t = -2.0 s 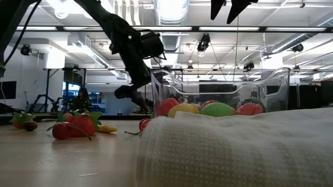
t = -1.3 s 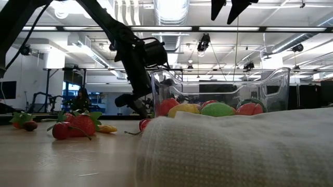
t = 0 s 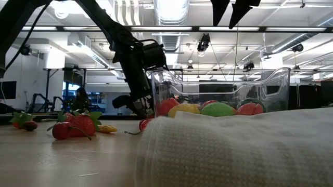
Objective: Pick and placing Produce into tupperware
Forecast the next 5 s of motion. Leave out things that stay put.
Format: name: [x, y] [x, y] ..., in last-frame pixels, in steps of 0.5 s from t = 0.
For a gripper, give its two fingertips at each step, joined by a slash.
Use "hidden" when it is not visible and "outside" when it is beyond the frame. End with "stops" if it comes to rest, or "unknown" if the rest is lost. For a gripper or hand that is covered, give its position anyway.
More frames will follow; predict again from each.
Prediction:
red toy berry: [156, 114] [163, 106] [166, 104] [168, 106] [169, 108] [169, 108] [169, 108] [169, 108] [169, 108] [170, 108] [172, 108]
robot's left gripper: [147, 122]/[156, 119] [150, 117]/[157, 114] [177, 61]/[181, 55] [193, 56]/[199, 43] [193, 47]/[200, 29] [152, 37]/[155, 18] [140, 72]/[139, 61] [149, 95]/[146, 91] [146, 125]/[143, 128] [159, 115]/[158, 116] [174, 113]/[176, 114]
robot's right gripper: [216, 27]/[230, 29] [215, 27]/[229, 29] [215, 27]/[229, 29] [215, 26]/[229, 29] [216, 21]/[229, 25] [223, 9]/[233, 16] [232, 4]/[241, 13] stops

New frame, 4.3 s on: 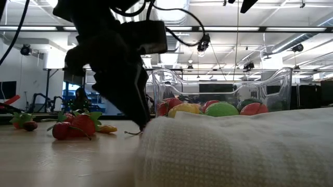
red toy berry: [169, 108] [171, 108] [173, 108] stops
robot's left gripper: [149, 122]/[147, 124] [172, 112]/[173, 113] [175, 108]/[176, 109] [172, 117]/[173, 119] [174, 120]/[175, 123] [163, 115]/[164, 120] [164, 111]/[164, 116] [164, 118]/[164, 124] [165, 118]/[165, 123] [166, 130]/[166, 135] [167, 129]/[167, 133]

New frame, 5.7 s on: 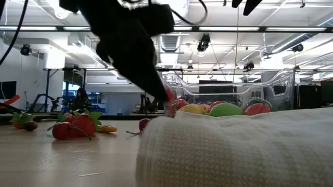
small red fruit: [168, 96] [180, 73] [200, 91] [208, 106] stops
dark red cherry: [146, 125] [146, 125] [145, 125] [145, 125] [145, 125] [145, 125] [145, 125] [145, 126] [158, 120] [175, 112] [192, 103]
robot's left gripper: [165, 98]/[166, 99] [181, 43]/[185, 40] [189, 74]/[196, 68] [173, 70]/[180, 65] [142, 80]/[145, 74] [143, 99]/[145, 94] [146, 117]/[148, 114] [148, 130]/[151, 130] [145, 127]/[146, 127] [168, 33]/[169, 30] [191, 58]/[198, 52]
robot's right gripper: [235, 8]/[245, 16] [235, 8]/[244, 15] outside/[247, 7] outside outside/[270, 10] outside/[266, 16] outside/[266, 14] outside/[269, 18] [270, 3]/[274, 21] [272, 1]/[275, 19] outside/[276, 19]

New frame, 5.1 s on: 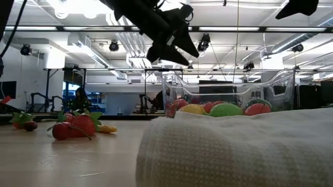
clear plastic container: [228, 99] [228, 99] [228, 99] [228, 99] [228, 99] [228, 99] [228, 99] [227, 99] [227, 99] [224, 99] [207, 99]
red toy berry: [176, 109] [176, 109] [176, 109] [176, 109] [176, 109] [176, 109] [175, 109] [175, 109] [175, 109] [173, 108] [165, 108]
small red fruit: [209, 108] [209, 108] [209, 108] [209, 108] [209, 108] [209, 108] [209, 108] [208, 108] [208, 108] [205, 108] [190, 110]
robot's left gripper: [188, 63]/[197, 55] [183, 63]/[193, 54] [174, 62]/[183, 52] [173, 62]/[183, 52] [173, 63]/[182, 53] [152, 79]/[161, 73] [130, 87]/[145, 83] [168, 68]/[180, 57] [167, 76]/[178, 72] [162, 97]/[172, 93] [146, 94]/[155, 91]
robot's right gripper: outside/[276, 19] outside/[272, 10] outside/[262, 22] [266, 13]/[257, 37] [263, 31]/[255, 54] [259, 57]/[254, 75] [258, 65]/[254, 82] [257, 62]/[253, 80] stops

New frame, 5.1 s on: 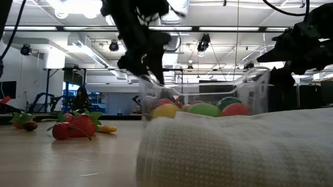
clear plastic container: [205, 99] [212, 99] stops
red toy berry: [164, 108] [176, 108] stops
small red fruit: [188, 110] [198, 111] stops
leafy strawberry: [21, 121] [21, 121] [21, 121] [21, 121] [21, 121] [21, 121] [21, 121] [20, 121] [21, 121] [77, 90] [178, 31]
robot's left gripper: [151, 86]/[161, 83] [107, 72]/[111, 71] [53, 71]/[67, 75] [56, 74]/[76, 77] [14, 79]/[32, 88] [5, 110]/[31, 118] [0, 109]/[28, 117] [3, 112]/[30, 119] [5, 121]/[30, 127] [30, 120]/[44, 122] [179, 35]/[186, 27]

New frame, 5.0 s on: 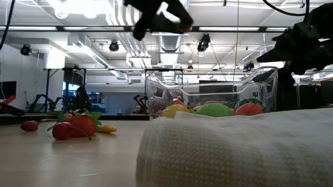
clear plastic container: [212, 99] [212, 99] [201, 99] [188, 98] [98, 100] [55, 99] [57, 98] [72, 99] [101, 100] [130, 101] [135, 101]
red toy berry: [176, 108] [176, 108] [172, 108] [167, 108] [95, 108] [44, 108] [46, 108] [59, 108] [82, 108] [106, 108] [110, 108]
small red fruit: [198, 111] [198, 111] hidden hidden hidden hidden hidden hidden hidden [132, 111] [132, 111]
leafy strawberry: [185, 27] [206, 56] hidden hidden hidden hidden hidden hidden hidden [123, 121] [123, 121]
large strawberry: [84, 125] [84, 125] [84, 125] [84, 125] [66, 127] [27, 126] stops
large strawberry: [69, 122] [69, 122] [69, 122] [69, 122] [66, 123] [55, 125] stops
small yellow corn: [106, 129] [106, 129] [106, 129] [106, 129] [90, 131] [69, 131] stops
robot's left gripper: [183, 33]/[190, 26] [200, 74]/[208, 67] [194, 74]/[204, 66] [185, 75]/[205, 56] [105, 63]/[126, 57] [100, 68]/[120, 66] [100, 75]/[107, 75] [166, 84]/[166, 84] [189, 64]/[189, 64] [159, 44]/[159, 44] [47, 53]/[47, 53]

